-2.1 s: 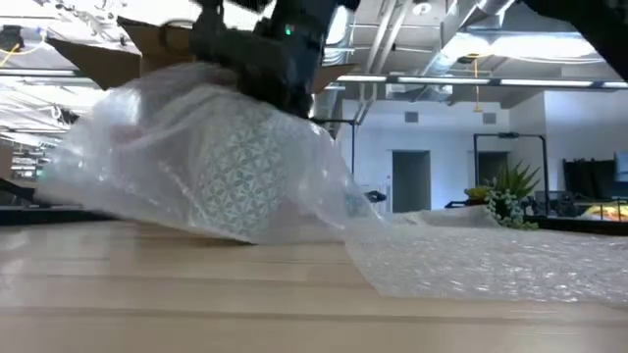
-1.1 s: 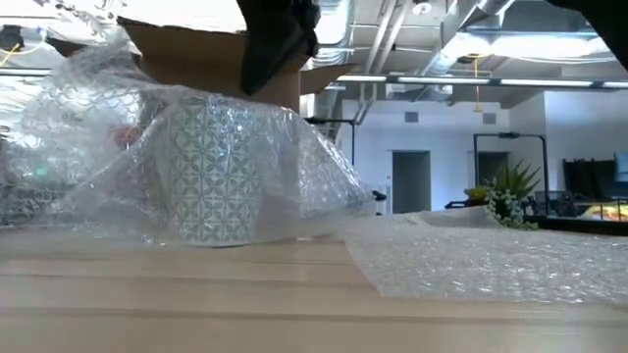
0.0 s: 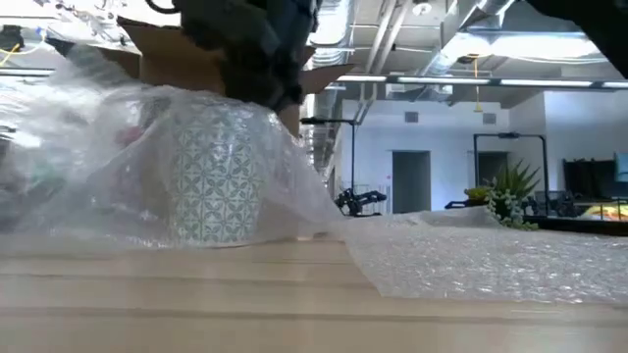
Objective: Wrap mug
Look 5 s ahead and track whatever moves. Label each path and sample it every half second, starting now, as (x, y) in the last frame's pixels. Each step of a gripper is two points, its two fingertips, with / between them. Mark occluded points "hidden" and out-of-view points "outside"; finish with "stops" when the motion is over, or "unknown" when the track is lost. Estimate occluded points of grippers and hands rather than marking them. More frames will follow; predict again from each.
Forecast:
green patterned mug: (218, 173) (216, 172) (213, 171) (211, 169) (213, 174) (209, 171) (206, 171) (205, 171) (212, 171) (218, 171) (218, 171)
clear bubble wrap sheet: (155, 163) (156, 165) (159, 169) (167, 175) (179, 176) (169, 171) (168, 171) (168, 171) (173, 171) (179, 171) (179, 171)
right gripper: (234, 152)/(245, 149) (230, 149)/(242, 146) (223, 145)/(235, 142) (201, 137)/(214, 134) (206, 172)/(218, 169) (196, 137)/(209, 134) (189, 127)/(201, 124) (182, 114)/(193, 111) (177, 89)/(188, 86) (173, 63)/(182, 61) (208, 118)/(220, 114)

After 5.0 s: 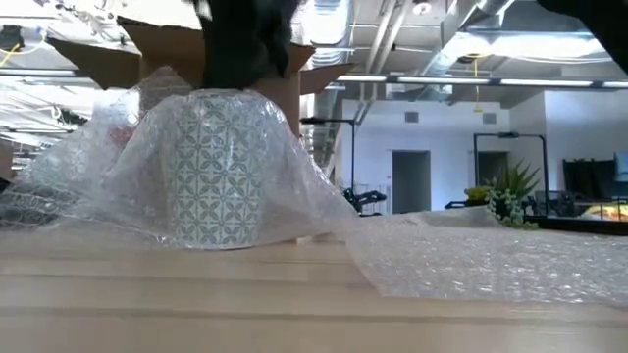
green patterned mug: (218, 171) (222, 172) (222, 169) (222, 167) (222, 166) (222, 165) (222, 165) (223, 167) (210, 171) (143, 162) (86, 151)
clear bubble wrap sheet: (179, 171) (179, 171) (175, 169) (168, 166) (161, 162) (155, 160) (155, 160) (160, 163) (183, 170) (159, 165) (129, 160)
left gripper: outside outside outside outside outside outside outside (245, 91)/(257, 82) (202, 127)/(210, 112) (87, 113)/(108, 107) (13, 88)/(44, 94)
right gripper: (208, 118)/(220, 114) (212, 167)/(224, 163) (226, 110)/(237, 106) (254, 85)/(264, 82) (283, 61)/(291, 58) (359, 21)/(371, 24) (473, 49)/(492, 54) (562, 72)/(588, 77) (513, 53)/(533, 60) (427, 80)/(440, 86) (354, 116)/(365, 135)

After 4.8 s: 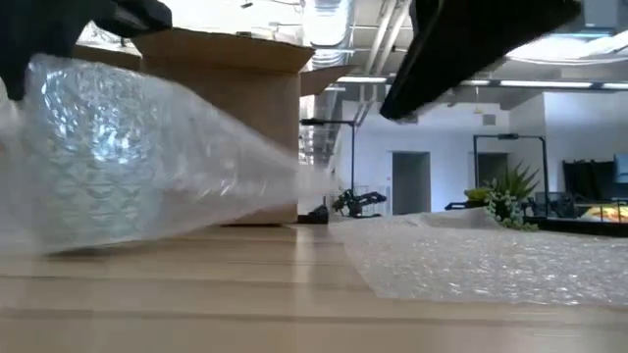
green patterned mug: (96, 154) (83, 152) (77, 154) (75, 155) (78, 154) (120, 153) (118, 154) (117, 156) (120, 158) (118, 159) (108, 157)
clear bubble wrap sheet: (132, 161) (127, 159) (123, 159) (120, 157) (116, 150) (129, 149) (124, 149) (125, 151) (129, 155) (129, 156) (118, 153)
left gripper: (16, 100)/(47, 102) (8, 73)/(31, 76) (0, 47)/(10, 47) (0, 47)/(10, 44) (25, 88)/(44, 86) (70, 109)/(85, 104) (75, 53)/(85, 49) (93, 52)/(101, 47) (111, 94)/(121, 89) (120, 122)/(132, 117) (113, 120)/(125, 115)
right gripper: (383, 114)/(394, 120) (341, 151)/(350, 164) (318, 209)/(326, 212) (294, 227)/(300, 232) (254, 164)/(265, 160) (248, 120)/(254, 132) (246, 127)/(252, 136) (249, 133)/(254, 141) (251, 136)/(257, 144) (246, 133)/(252, 141) (227, 117)/(232, 123)

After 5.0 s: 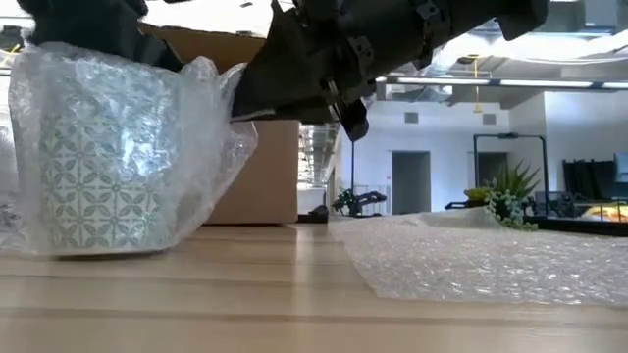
green patterned mug: (108, 157) (110, 155) (114, 161) (123, 153) (130, 153) (135, 162) (136, 157) (137, 152) (135, 160) stops
clear bubble wrap sheet: (118, 153) (118, 153) (124, 159) (126, 151) (131, 151) (137, 159) (140, 154) (143, 149) (138, 156) stops
left gripper: (113, 120)/(125, 115) (128, 41)/(149, 39) (128, 132)/(139, 127) (142, 91)/(154, 87) (145, 96)/(157, 91) (137, 142)/(149, 137) (144, 114)/(156, 109) (150, 86)/(162, 81) (135, 129)/(147, 125) (137, 88)/(150, 84) (124, 131)/(137, 127)
right gripper: (227, 117)/(232, 123) (227, 117)/(232, 123) (230, 120)/(234, 126) (225, 107)/(230, 113) (225, 103)/(230, 109) (229, 106)/(234, 112) (226, 102)/(231, 108) (224, 99)/(229, 105) (229, 105)/(234, 111) (230, 106)/(235, 112) (234, 113)/(239, 119)

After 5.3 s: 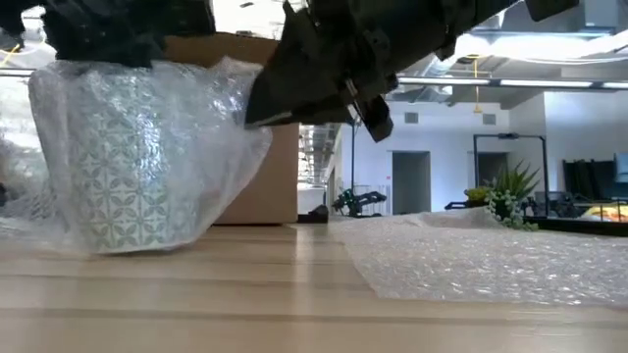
clear bubble wrap sheet: (135, 159) (147, 159) (155, 158) (157, 158) (159, 155) (160, 152) (159, 150) (153, 151) stops
left gripper: (128, 142)/(140, 137) (105, 53)/(131, 46) outside (10, 116)/(0, 182) (29, 107)/(24, 150) (54, 95)/(54, 110) (65, 86)/(70, 76) (45, 85)/(51, 71) stops
right gripper: (243, 123)/(250, 128) (272, 162)/(294, 173) (316, 95)/(337, 116) (195, 47)/(215, 62) (169, 59)/(192, 67) (176, 83)/(204, 86) (178, 101)/(211, 99) (169, 98)/(201, 98) (167, 98)/(199, 98) (167, 98)/(199, 98) (160, 96)/(189, 96)

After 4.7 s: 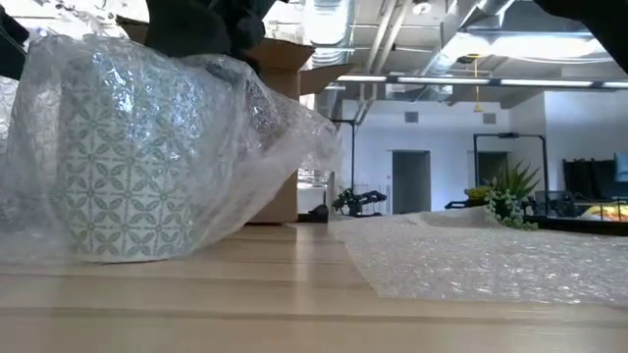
green patterned mug: (132, 154) (132, 154) (144, 149) (138, 151) (132, 153) (135, 153) (141, 154) (145, 154) (141, 153) stops
left gripper: (42, 84)/(48, 71) (42, 84)/(48, 71) (69, 61)/(75, 55) (67, 55)/(73, 50) (65, 50)/(71, 46) (65, 51)/(71, 46) (66, 53)/(72, 48) (65, 55)/(70, 49) (54, 57)/(60, 49) (43, 59)/(49, 49) (43, 59)/(49, 49)
right gripper: (167, 98)/(199, 98) (155, 94)/(182, 94) (152, 132)/(167, 129) (149, 116)/(165, 113) (146, 99)/(162, 97) (147, 109)/(163, 107) (150, 125)/(165, 122) (153, 134)/(168, 131) (156, 119)/(172, 116) (159, 103)/(177, 101) (161, 104)/(179, 102)

